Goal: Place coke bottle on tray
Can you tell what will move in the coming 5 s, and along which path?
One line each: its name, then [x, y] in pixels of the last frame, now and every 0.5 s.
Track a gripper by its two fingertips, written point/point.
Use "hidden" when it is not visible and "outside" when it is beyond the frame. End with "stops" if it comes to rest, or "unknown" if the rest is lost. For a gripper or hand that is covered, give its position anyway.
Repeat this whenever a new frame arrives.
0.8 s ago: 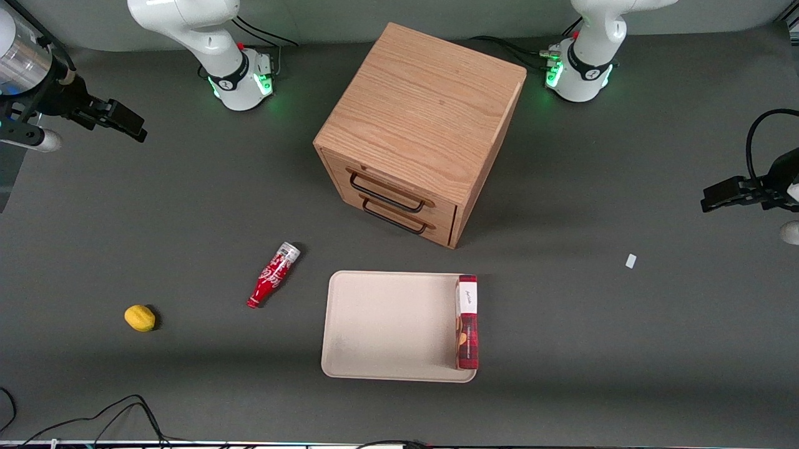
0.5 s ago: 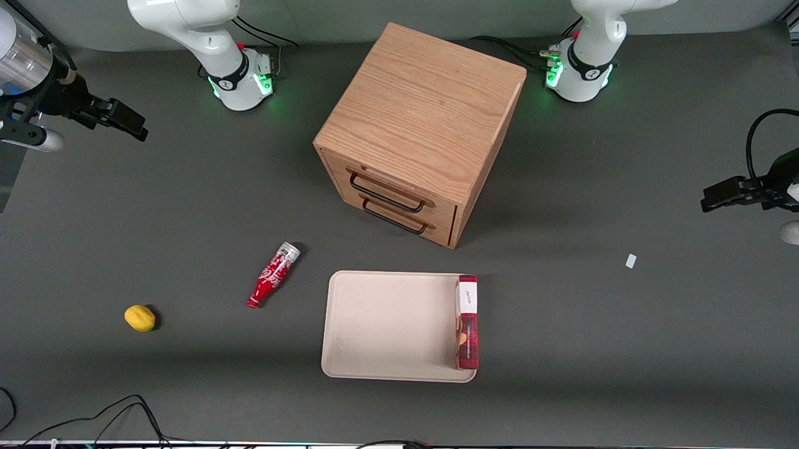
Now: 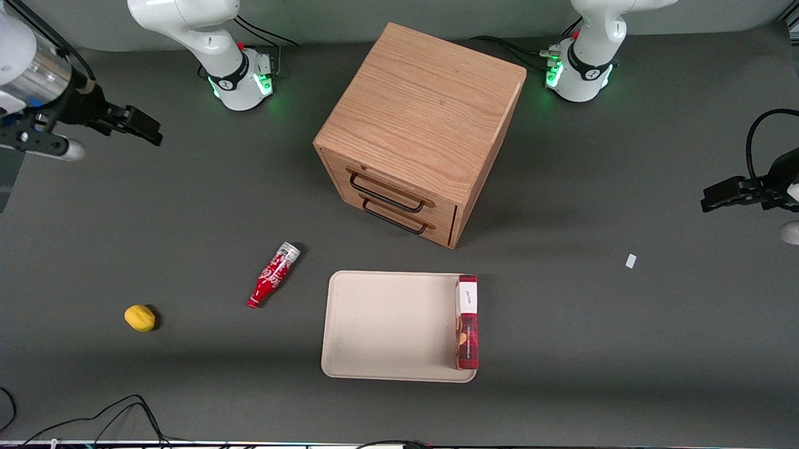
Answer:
red coke bottle: [275, 273] [275, 273] [275, 273] [275, 273] [275, 273] [275, 273] [255, 279] [232, 286] [261, 294] [306, 303] [331, 313]
gripper: [113, 132]/[159, 141] [206, 197]/[239, 217] [265, 247]/[290, 270] [277, 256]/[300, 278] [275, 255]/[298, 276] [278, 260]/[293, 272] [277, 266]/[291, 276] [240, 266]/[259, 274] [244, 274]/[268, 278] [326, 295]/[346, 295] [343, 302]/[361, 302]

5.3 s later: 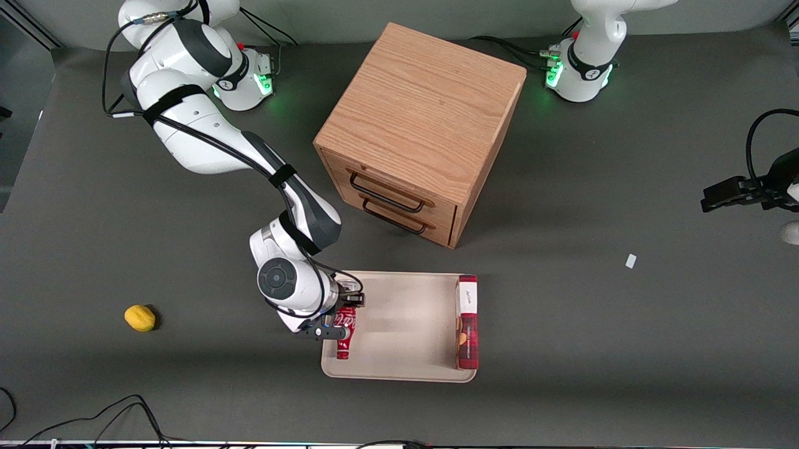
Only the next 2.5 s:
gripper: [341, 304]/[359, 304] [331, 305]/[361, 305] [329, 307]/[362, 307] [255, 290]/[298, 292] [128, 191]/[180, 199] [96, 120]/[144, 129]

